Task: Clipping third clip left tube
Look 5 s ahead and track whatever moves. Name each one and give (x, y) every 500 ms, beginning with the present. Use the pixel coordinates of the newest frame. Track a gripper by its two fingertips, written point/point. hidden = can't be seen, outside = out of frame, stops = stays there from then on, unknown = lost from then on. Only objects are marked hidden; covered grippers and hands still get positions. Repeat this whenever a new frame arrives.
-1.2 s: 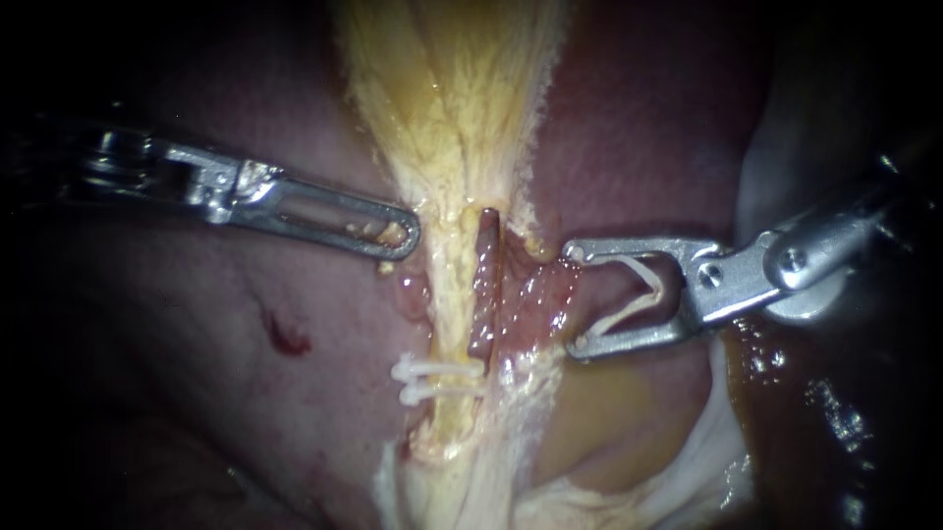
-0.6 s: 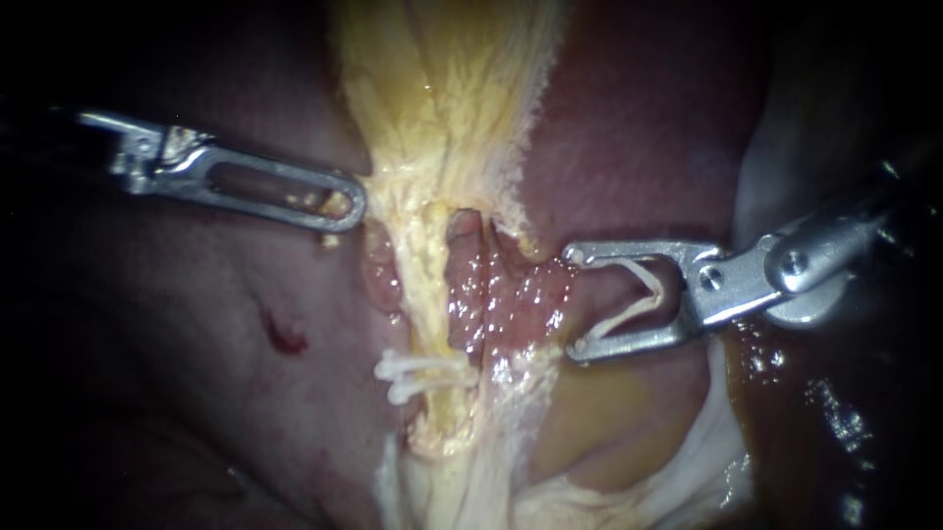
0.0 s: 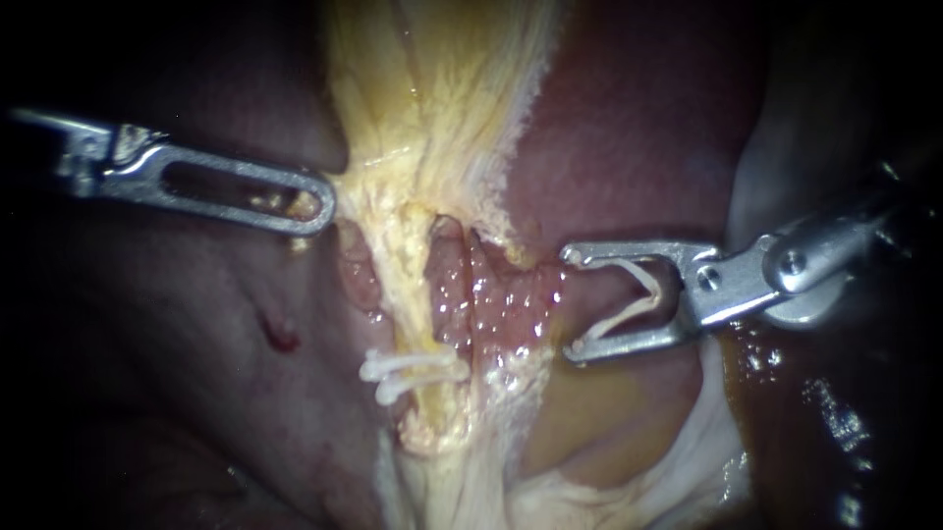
white surgical clip: (617, 299) (564, 315) (532, 314) (506, 312) (503, 305) (484, 315) (454, 329) (424, 337) (402, 349) (396, 351) (405, 334)
left gripper: (333, 205)/(329, 213) (339, 208)/(334, 216) (343, 208)/(339, 217) (347, 209)/(342, 218) (349, 209)/(344, 218) (352, 211)/(348, 220) (359, 212)/(354, 220) (365, 210)/(360, 218) stops
right gripper: (563, 255)/(566, 353) (514, 274)/(508, 370) (484, 272)/(476, 365) (459, 270)/(451, 360) (458, 267)/(452, 350) (434, 276)/(436, 360) (409, 285)/(405, 380) (378, 297)/(375, 391) (351, 316)/(356, 400) (340, 321)/(352, 400) (350, 304)/(360, 381)

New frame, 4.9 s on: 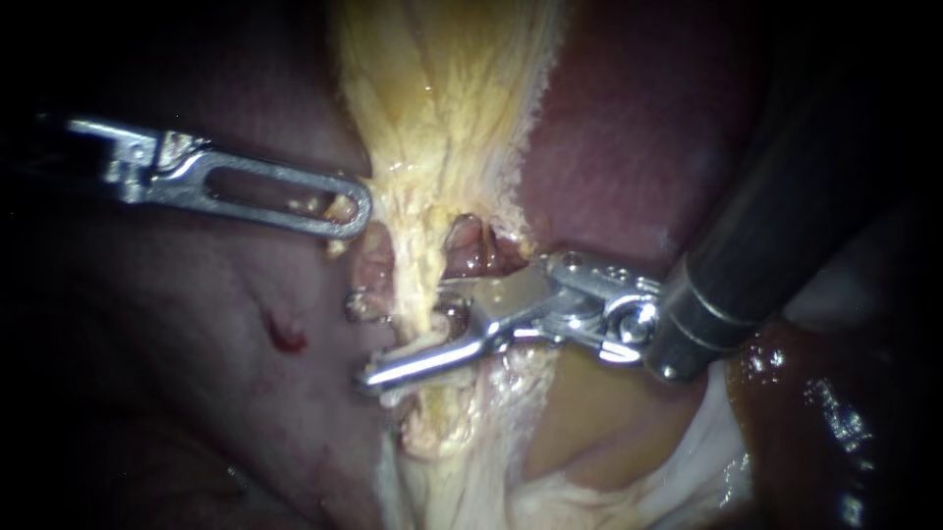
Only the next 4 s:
right gripper: (349, 305)/(359, 383) (352, 299)/(364, 374) (355, 294)/(368, 366) (352, 293)/(365, 367) (351, 296)/(363, 366) (351, 305)/(358, 356) (352, 314)/(353, 343) (355, 329)/(358, 349) (358, 346)/(362, 368)

